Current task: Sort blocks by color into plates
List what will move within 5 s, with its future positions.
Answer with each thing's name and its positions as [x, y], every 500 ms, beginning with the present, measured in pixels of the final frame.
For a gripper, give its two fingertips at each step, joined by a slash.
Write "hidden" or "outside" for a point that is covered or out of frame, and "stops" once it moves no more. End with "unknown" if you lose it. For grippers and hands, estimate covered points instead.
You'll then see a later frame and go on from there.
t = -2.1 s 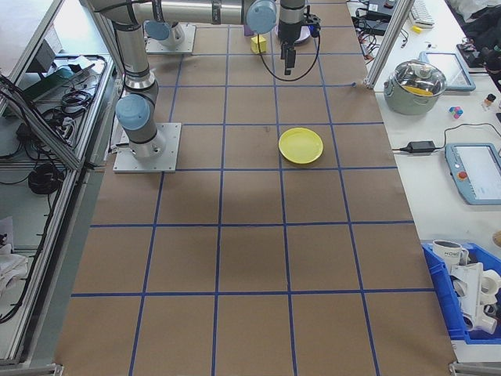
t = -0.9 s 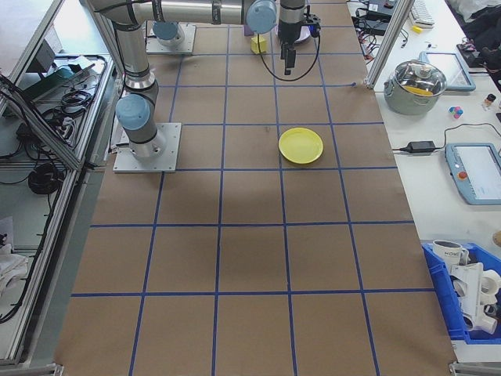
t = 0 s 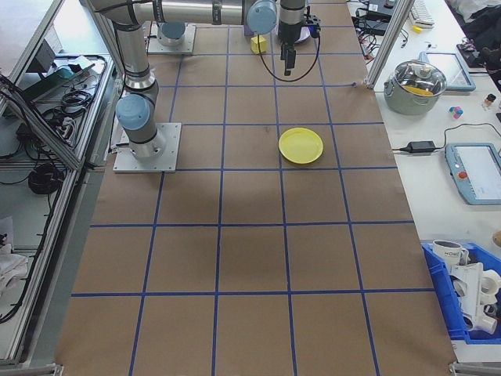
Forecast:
robot's left gripper: [255, 5]/[259, 15] [250, 15]/[254, 25] [249, 19]/[252, 29] [247, 22]/[249, 30] [247, 25]/[248, 28] [247, 21]/[248, 24] [265, 1]/[266, 5] [285, 9]/[286, 14] [290, 14]/[291, 23] [293, 14]/[294, 23] outside/[297, 8]

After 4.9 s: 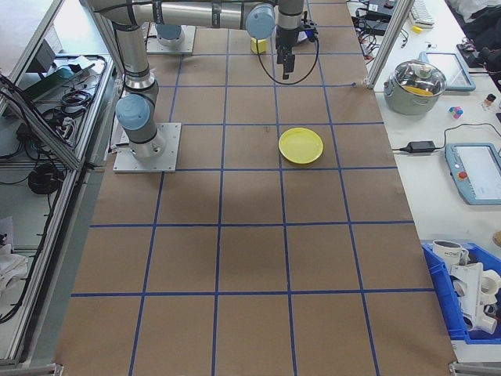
yellow block: [258, 45] [258, 45] [258, 45] [258, 45] [258, 45] [258, 45] [258, 45] [256, 47] [255, 48] [255, 61] [256, 76]
robot's left gripper: [294, 2]/[296, 11] [279, 2]/[289, 11] [262, 18]/[272, 28] [259, 27]/[267, 37] [260, 30]/[267, 40] [258, 35]/[264, 44] [258, 45]/[260, 47] [260, 45]/[261, 47] [255, 48]/[257, 52] [256, 59]/[257, 64] [258, 74]/[259, 81]
robot's right gripper: [280, 64]/[286, 78] [282, 64]/[287, 78] [283, 63]/[289, 77] [283, 63]/[289, 77] [283, 63]/[289, 78] [283, 63]/[289, 78] [283, 64]/[289, 78] [284, 64]/[290, 78] [284, 64]/[290, 78] [286, 65]/[292, 80] [288, 71]/[295, 86]

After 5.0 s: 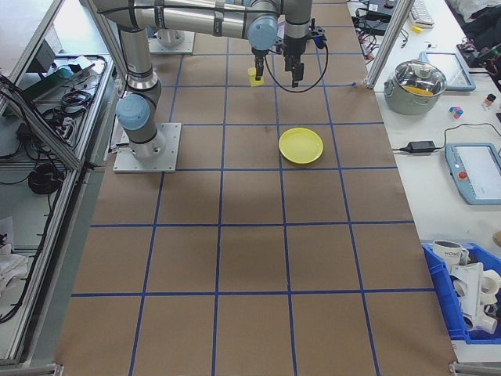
yellow block: [256, 77] [260, 90] [261, 96] stops
robot's left gripper: [258, 74]/[259, 82] [257, 80]/[258, 91] [260, 76]/[261, 87] [270, 41]/[272, 51] outside/[282, 3] outside outside outside stops
robot's right gripper: [288, 71]/[295, 86] [289, 73]/[295, 88] [288, 74]/[295, 88] [288, 74]/[293, 89] [283, 79]/[282, 94] [278, 75]/[271, 89] [266, 76]/[258, 88] [268, 81]/[261, 93] [272, 84]/[265, 97] [269, 88]/[262, 100] [265, 93]/[261, 100]

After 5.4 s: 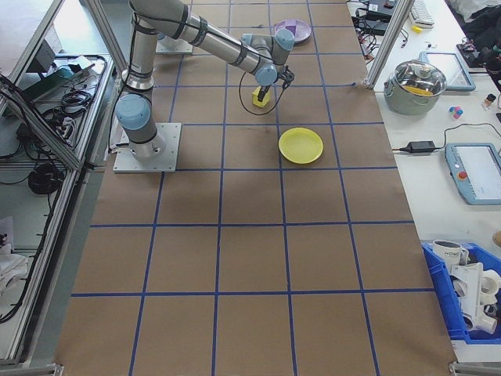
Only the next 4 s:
yellow block: [261, 96] [275, 94] [288, 92] [298, 118] [304, 132] [307, 136] [309, 140] stops
robot's right gripper: [263, 97]/[263, 97] [267, 91]/[267, 91] [292, 91]/[292, 91] [306, 119]/[306, 119] [305, 124]/[307, 141] [308, 122]/[310, 139] [305, 101]/[306, 118] [286, 64]/[283, 81] [270, 48]/[267, 64]

